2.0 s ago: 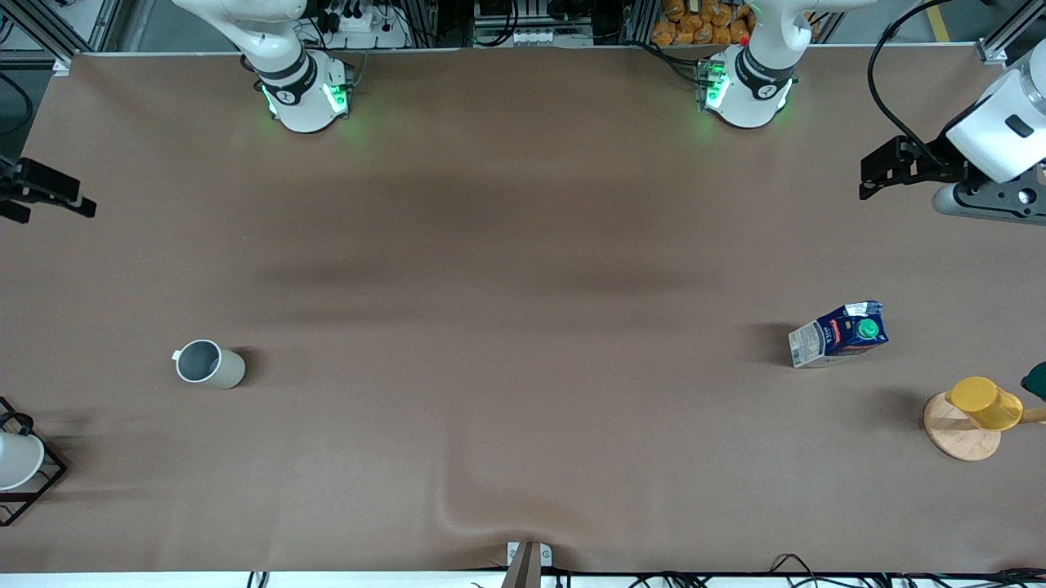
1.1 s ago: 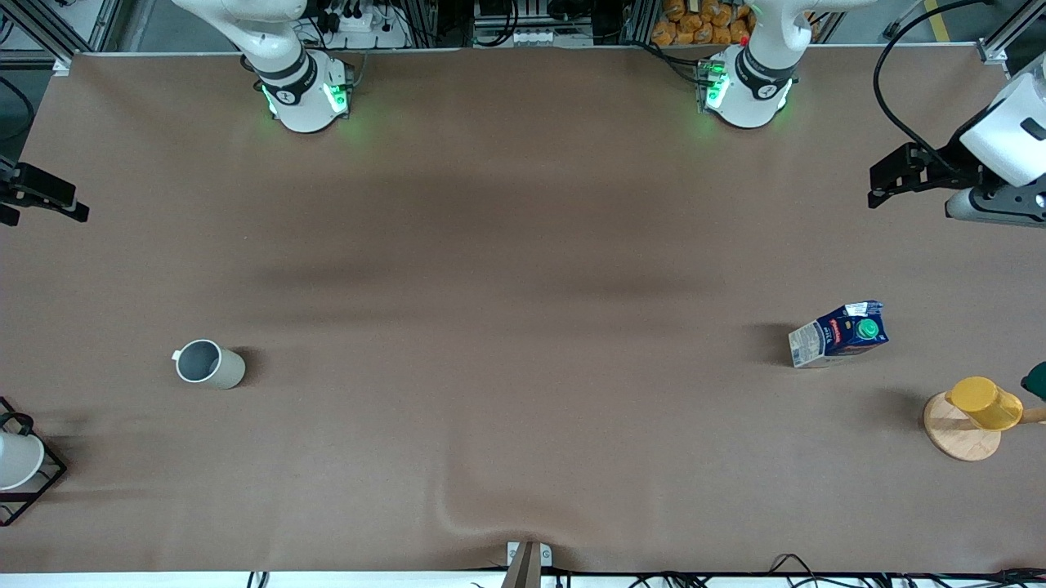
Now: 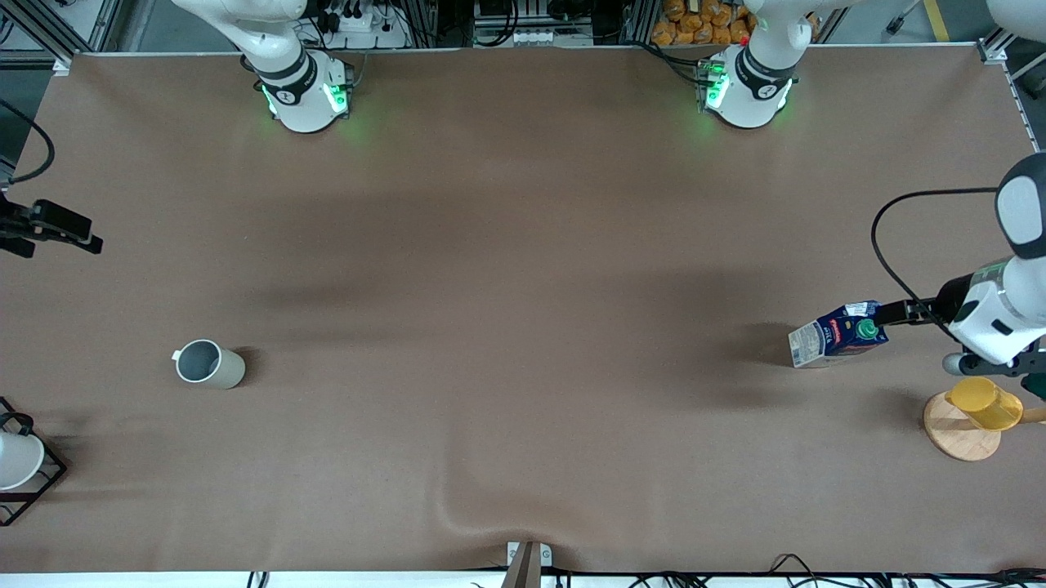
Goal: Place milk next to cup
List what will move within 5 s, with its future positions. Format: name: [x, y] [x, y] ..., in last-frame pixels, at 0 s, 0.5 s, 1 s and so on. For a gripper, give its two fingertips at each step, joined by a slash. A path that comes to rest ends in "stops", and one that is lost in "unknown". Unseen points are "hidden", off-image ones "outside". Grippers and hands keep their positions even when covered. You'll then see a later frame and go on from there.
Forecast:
blue and white milk carton: [838, 333] [838, 333] [838, 333] [838, 333] [841, 326] [845, 319] [848, 311] [844, 307] [839, 304] stops
robot's left gripper: [879, 321]/[934, 318] [866, 340]/[916, 333] [843, 339]/[892, 331] [835, 324]/[883, 317] [846, 324]/[869, 321] [870, 314]/[892, 311] [856, 300]/[879, 296] [845, 290]/[869, 287] stops
robot's right gripper: [35, 251]/[98, 247] [74, 280]/[130, 277] [114, 336]/[164, 335] [126, 350]/[171, 333] [148, 366]/[190, 343] [138, 375]/[181, 349] [152, 398]/[196, 369] [154, 399]/[195, 367] [162, 400]/[200, 369] [181, 389]/[193, 379] [191, 372]/[192, 371]

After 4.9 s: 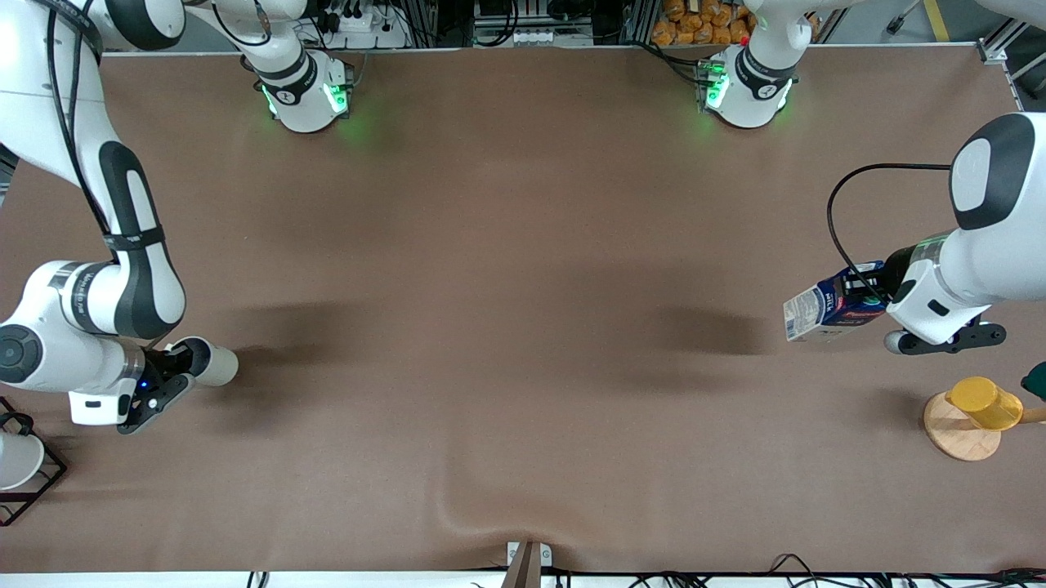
blue and white milk carton: [835, 302] [826, 301] [805, 300] [809, 301] [795, 302] [695, 296] [564, 283] [522, 250] [486, 224] [474, 254] [466, 270]
grey cup with handle: [203, 361] [281, 346] [362, 346] [420, 344] [435, 338] stops
robot's left gripper: [840, 290]/[864, 287] [839, 290]/[863, 287] [798, 286]/[821, 283] [822, 291]/[845, 286] [798, 290]/[821, 286] [698, 277]/[723, 275] [561, 258]/[585, 256] [500, 212]/[524, 213] [476, 190]/[498, 192] [459, 229]/[481, 230] [453, 242]/[475, 243]
robot's right gripper: [185, 374]/[187, 373] [259, 360]/[261, 359] [348, 364]/[350, 362] [420, 354]/[421, 352] [415, 362]/[430, 340] [360, 340]/[391, 306] [272, 336]/[306, 306] [160, 332]/[206, 306] [70, 305]/[125, 285] [43, 261]/[99, 244] [37, 243]/[91, 229]

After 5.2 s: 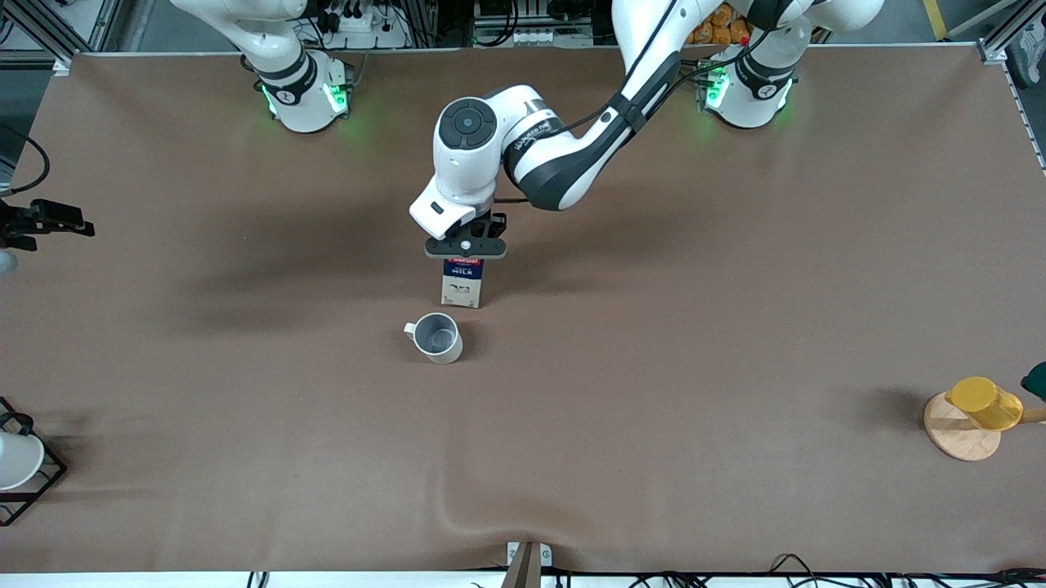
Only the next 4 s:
blue and white milk carton: [463, 273] [459, 256] [456, 258] stops
robot's left gripper: [451, 243]/[474, 243] [442, 247]/[475, 246] [437, 251]/[471, 249] [418, 242]/[465, 239] [428, 250]/[477, 244] [526, 268]/[582, 257] [682, 261]/[740, 242] [786, 220]/[851, 214] [841, 202]/[909, 199]
robot's right gripper: [36, 243]/[90, 229] [7, 251]/[66, 238] outside/[32, 237] outside/[22, 236] outside/[35, 240] [28, 230]/[91, 229] [75, 207]/[138, 202] [79, 211]/[144, 207] [85, 201]/[149, 206]

